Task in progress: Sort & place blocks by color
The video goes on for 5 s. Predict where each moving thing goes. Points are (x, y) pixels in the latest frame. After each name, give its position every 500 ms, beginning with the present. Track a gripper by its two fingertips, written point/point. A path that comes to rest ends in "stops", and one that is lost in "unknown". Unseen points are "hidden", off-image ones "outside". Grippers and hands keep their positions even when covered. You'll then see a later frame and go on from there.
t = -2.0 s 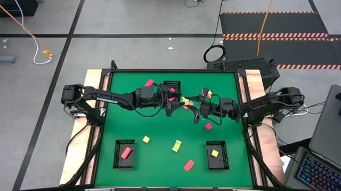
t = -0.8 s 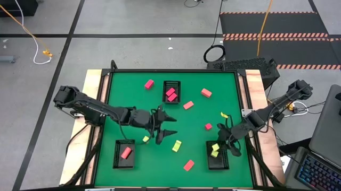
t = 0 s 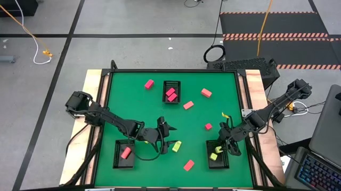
pink cube: (208, 126) (208, 126) hidden hidden hidden (200, 121) (188, 109) (177, 97) stops
robot's left gripper: (177, 130)/(178, 141) (177, 115)/(181, 124) (181, 118)/(183, 127) (180, 120)/(182, 130) (178, 121)/(180, 131) (178, 122)/(179, 132) (174, 100)/(176, 111) (168, 92)/(170, 102) (165, 90)/(168, 100) (168, 94)/(171, 104) (173, 99)/(174, 109)
robot's right gripper: (220, 150)/(217, 142) (209, 133)/(209, 125) (208, 127)/(209, 120) (207, 129)/(207, 122) (207, 129)/(206, 123) (201, 125)/(201, 121) (186, 105)/(187, 101) (173, 97)/(174, 93) (174, 98)/(175, 92) (180, 98)/(181, 92) (191, 107)/(191, 101)

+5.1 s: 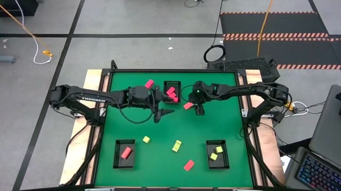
salmon rectangular block: (188, 105) (188, 105) (188, 107) (184, 112) (181, 115) (176, 118) (170, 121) (163, 124) (153, 133) (137, 145) (128, 147)
robot's left gripper: (174, 100)/(174, 110) (172, 100)/(173, 110) (169, 101)/(171, 111) (170, 102)/(172, 113) (176, 110)/(176, 120) (179, 113)/(178, 121) (180, 117)/(179, 118) (171, 117)/(172, 119) (153, 133)/(153, 135) (136, 147)/(136, 149) (122, 146)/(124, 150)
robot's right gripper: (189, 107)/(189, 99) (188, 111)/(187, 103) (189, 109)/(188, 106) (184, 114)/(183, 111) (181, 121)/(180, 118) (178, 119)/(178, 116) (179, 121)/(178, 118) (181, 122)/(180, 115) (182, 123)/(181, 115) (186, 125)/(185, 118) (186, 126)/(185, 119)

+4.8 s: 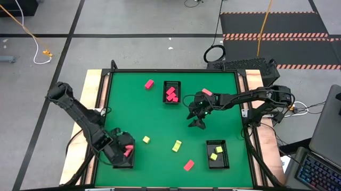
robot's left gripper: (127, 148)/(128, 150) (121, 147)/(123, 152) (130, 136)/(132, 141) (141, 134)/(143, 138) (144, 136)/(146, 140) (147, 138)/(150, 142) (149, 138)/(153, 143) (148, 140)/(152, 145) (145, 141)/(148, 145) (158, 133)/(160, 137) (178, 108)/(179, 113)
robot's right gripper: (187, 126)/(186, 119) (186, 127)/(186, 121) (185, 125)/(184, 118) (185, 123)/(184, 116) (185, 121)/(185, 115) (186, 122)/(186, 115) (186, 122)/(186, 115) (186, 122)/(186, 115) (186, 122)/(186, 115) (186, 122)/(185, 115) (183, 118)/(181, 110)

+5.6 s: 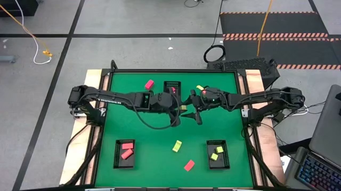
yellow block: (183, 108) (183, 124) (199, 132) (199, 132) (199, 132) (202, 133) (206, 134) (209, 136) (211, 141) (213, 146) (214, 149)
robot's left gripper: (186, 104)/(187, 109) (186, 105)/(188, 111) (182, 107)/(183, 113) (174, 108)/(176, 115) (171, 113)/(173, 119) (172, 113)/(174, 119) (172, 115)/(174, 121) (172, 117)/(174, 123) (175, 120)/(176, 126) (175, 120)/(176, 127) (182, 122)/(182, 129)
robot's right gripper: (181, 116)/(179, 107) (179, 115)/(178, 106) (187, 119)/(186, 117) (198, 135)/(196, 124) (199, 135)/(199, 124) (198, 136)/(198, 125) (197, 130)/(197, 126) (210, 138)/(209, 134) (215, 146)/(214, 142) (215, 150)/(213, 142) (209, 139)/(208, 131)

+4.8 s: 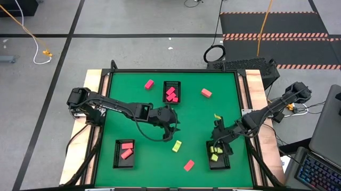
salmon rectangular block: (206, 93) (206, 93) (206, 93) (206, 92) (206, 91) (206, 90) (204, 95) (196, 101) (188, 109) (184, 110) (183, 111)
robot's left gripper: (179, 123)/(180, 129) (182, 117)/(183, 123) (181, 109)/(180, 115) (180, 107)/(180, 112) (181, 111)/(180, 117) (181, 111)/(180, 117) (181, 110)/(180, 116) (182, 107)/(183, 114) (182, 105)/(183, 115) (181, 102)/(183, 113) (182, 108)/(183, 112)
robot's right gripper: (213, 147)/(211, 139) (204, 120)/(205, 113) (204, 97)/(207, 92) (202, 95)/(206, 90) (203, 93)/(206, 88) (204, 93)/(208, 88) (204, 95)/(205, 93) (195, 106)/(195, 102) (188, 113)/(187, 109) (184, 113)/(183, 109) (183, 114)/(182, 106)

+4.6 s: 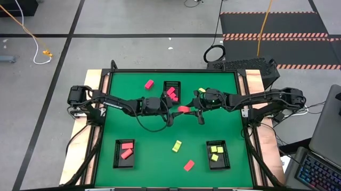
salmon rectangular block: (184, 109) (183, 111) (161, 130) (134, 155) (126, 158) (130, 159) stops
robot's left gripper: (181, 103)/(183, 112) (182, 109)/(182, 114) (157, 119)/(158, 124) (134, 150)/(136, 153) (122, 152)/(126, 156) (121, 149)/(130, 156) (139, 137)/(142, 143) (162, 122)/(162, 129) (168, 118)/(168, 125) (171, 127)/(170, 133) (171, 127)/(171, 134)
robot's right gripper: (184, 113)/(183, 109) (183, 114)/(183, 105) (184, 116)/(184, 105) (184, 115)/(185, 105) (184, 115)/(185, 105) (184, 115)/(185, 105) (186, 121)/(185, 111) (187, 132)/(187, 121) (182, 141)/(183, 132) (179, 145)/(180, 137) (178, 144)/(179, 138)

